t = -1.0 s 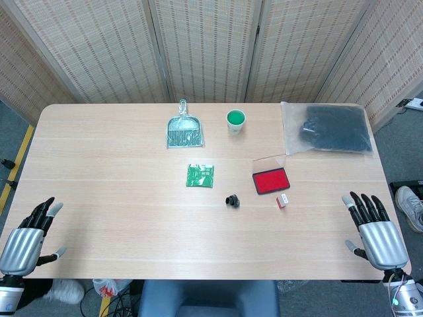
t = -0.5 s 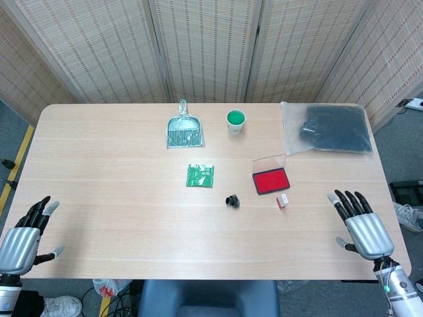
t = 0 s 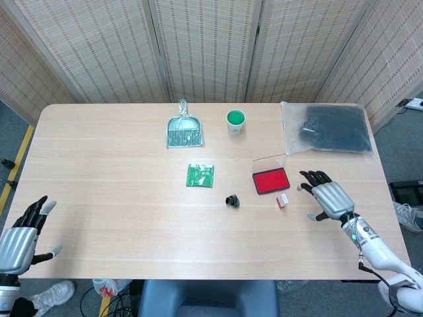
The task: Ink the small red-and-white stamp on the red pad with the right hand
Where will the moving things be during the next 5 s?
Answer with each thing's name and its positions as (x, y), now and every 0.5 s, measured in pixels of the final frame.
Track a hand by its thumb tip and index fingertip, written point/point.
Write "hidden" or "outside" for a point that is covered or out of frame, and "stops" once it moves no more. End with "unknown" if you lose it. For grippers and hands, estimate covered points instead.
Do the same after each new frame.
small red-and-white stamp: (282, 201) (282, 201) (282, 201) (282, 201) (282, 199) (279, 190) (278, 180) (276, 176) (275, 178) (275, 178) (274, 183)
right robot hand: (309, 215)/(298, 189) (294, 208)/(286, 185) (291, 208)/(282, 187) (286, 208)/(279, 190) (284, 205)/(278, 190) (282, 197)/(276, 181) (280, 187)/(275, 171) (278, 183)/(274, 168) (276, 184)/(272, 169) (276, 184)/(272, 169) (275, 190)/(271, 174)

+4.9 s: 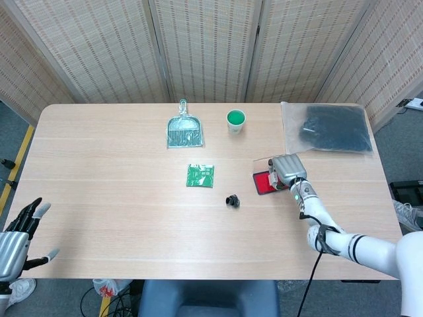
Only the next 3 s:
small red-and-white stamp: (273, 179) (276, 199) (275, 204) stops
left robot hand: (59, 249)/(50, 203) (61, 249)/(55, 204) (61, 248)/(55, 204) (62, 248)/(55, 203) (62, 248)/(54, 203) (62, 248)/(55, 203) (71, 250)/(69, 205)
right robot hand: (274, 186)/(270, 170) (279, 205)/(273, 191) (278, 209)/(271, 195) (278, 210)/(269, 192) (282, 215)/(266, 181) (313, 209)/(302, 166) (369, 237)/(377, 193)

